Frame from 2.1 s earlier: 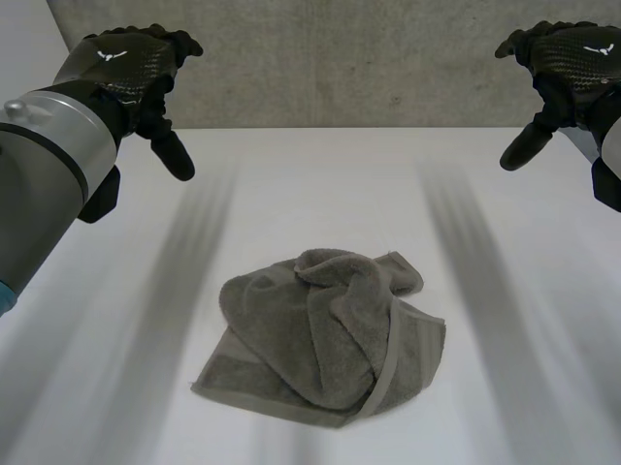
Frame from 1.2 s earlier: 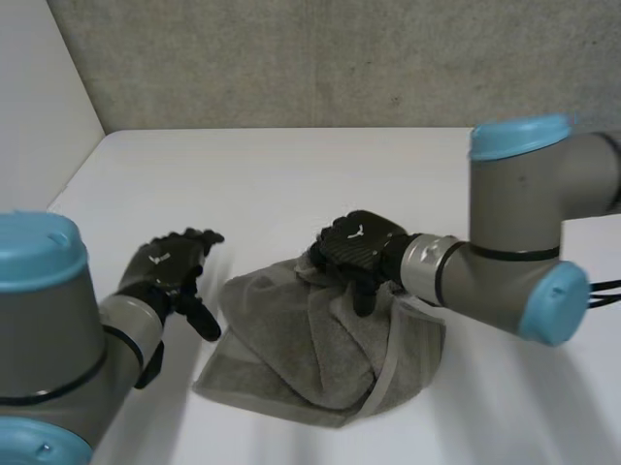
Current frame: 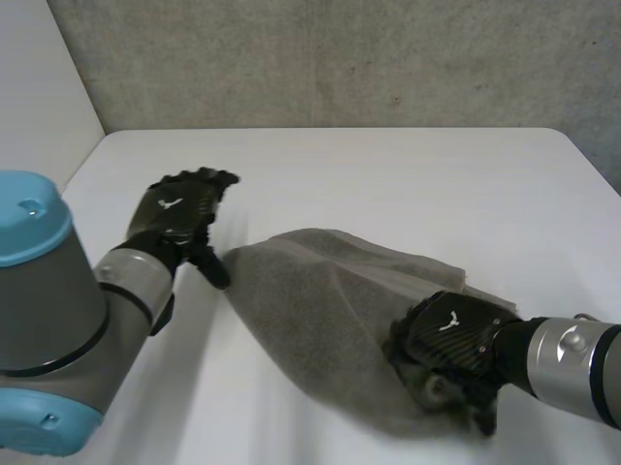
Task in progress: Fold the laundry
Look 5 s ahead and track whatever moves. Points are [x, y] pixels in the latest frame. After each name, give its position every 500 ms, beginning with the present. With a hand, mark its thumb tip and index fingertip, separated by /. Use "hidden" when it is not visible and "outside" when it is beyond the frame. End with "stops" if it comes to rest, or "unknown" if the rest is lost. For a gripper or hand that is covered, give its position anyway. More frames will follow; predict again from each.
grey towel: [361, 325] [366, 328] [371, 331] [376, 334] [346, 320] [316, 305] [286, 291] [279, 173] [284, 156] [297, 207] [310, 257]
left robot hand: [224, 283]/[236, 179] [304, 326]/[317, 253] [384, 369]/[399, 326] [464, 412]/[480, 399] [380, 377]/[394, 357] [296, 343]/[308, 316] [212, 308]/[221, 274] [185, 161]/[195, 116] [172, 153]/[187, 95] [168, 237]/[193, 165] [165, 322]/[198, 235]
right robot hand: [486, 428]/[393, 354] [507, 400]/[432, 320] [528, 372]/[471, 286] [548, 344]/[509, 252] [476, 322]/[430, 240] [405, 300]/[352, 227] [333, 278]/[273, 215] outside outside outside [498, 296]/[482, 277]

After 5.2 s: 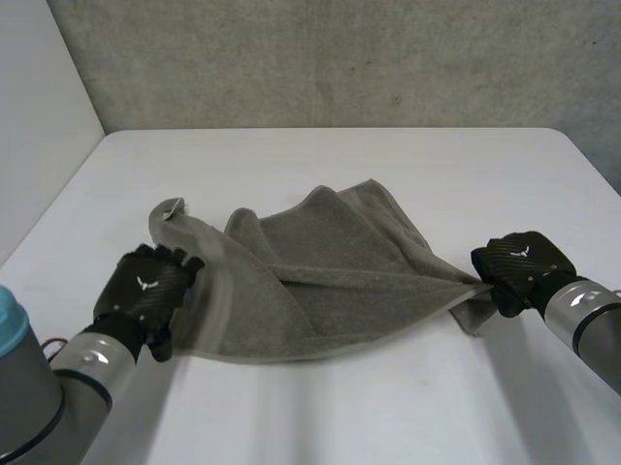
grey towel: [315, 277] [315, 279] [315, 279] [315, 275] [315, 272] [316, 270] [322, 258] [333, 275] [319, 102] [305, 186] [302, 216]
left robot hand: [163, 356]/[200, 264] [172, 362]/[210, 285] [177, 356]/[212, 286] [182, 324]/[206, 277] [187, 302]/[204, 271] [182, 306]/[203, 268] [153, 263]/[170, 230] [141, 221]/[155, 196] outside [147, 235]/[152, 215] [126, 227]/[131, 207]
right robot hand: [498, 296]/[482, 277] [492, 308]/[477, 289] [492, 308]/[477, 289] [491, 310]/[476, 290] [491, 311]/[475, 292] [493, 306]/[478, 286] [502, 276]/[485, 255] [494, 228]/[471, 210] outside [427, 271]/[398, 247] [438, 273]/[420, 243]

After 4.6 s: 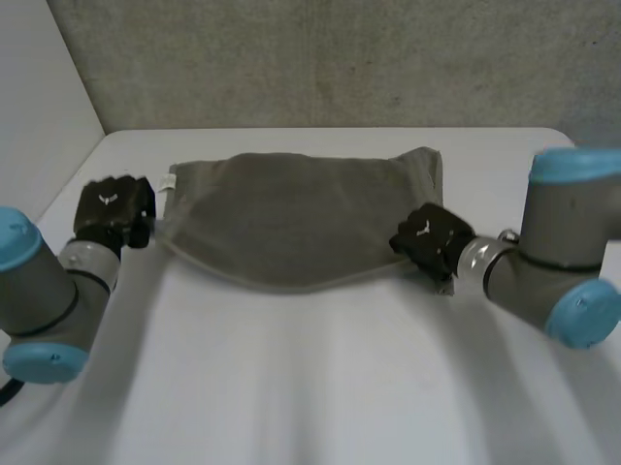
grey towel: [303, 218] [301, 216] [301, 216] [301, 218] [301, 215] [315, 228] [332, 263] [335, 229] [333, 232] [328, 240] [328, 240]
left robot hand: [147, 235]/[152, 215] [120, 225]/[126, 205] [110, 222]/[116, 202] [110, 224]/[116, 203] [111, 226]/[116, 204] [101, 264]/[112, 240] [109, 290]/[131, 262] [150, 208]/[159, 184] [163, 206]/[172, 184] [137, 206]/[147, 127] [155, 266]/[162, 178]
right robot hand: [427, 271]/[398, 247] [441, 273]/[426, 241] [447, 274]/[438, 242] [448, 274]/[442, 246] [456, 264]/[450, 244] [536, 273]/[506, 246] [572, 278]/[534, 254] [497, 170]/[481, 145] [482, 184]/[469, 162] [508, 137]/[500, 58] [512, 255]/[492, 221]

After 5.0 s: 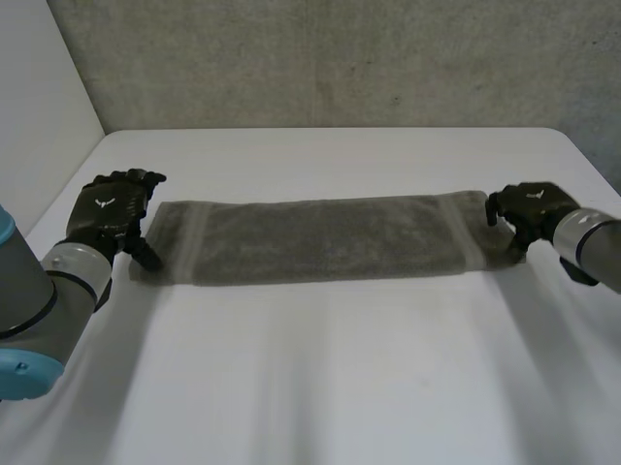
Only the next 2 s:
grey towel: [328, 240] [380, 248] [412, 256] [359, 259] [328, 262]
right robot hand: [512, 255]/[492, 221] [573, 252]/[554, 221] [581, 248]/[564, 218] [382, 237]/[364, 200] [262, 231]/[244, 189]

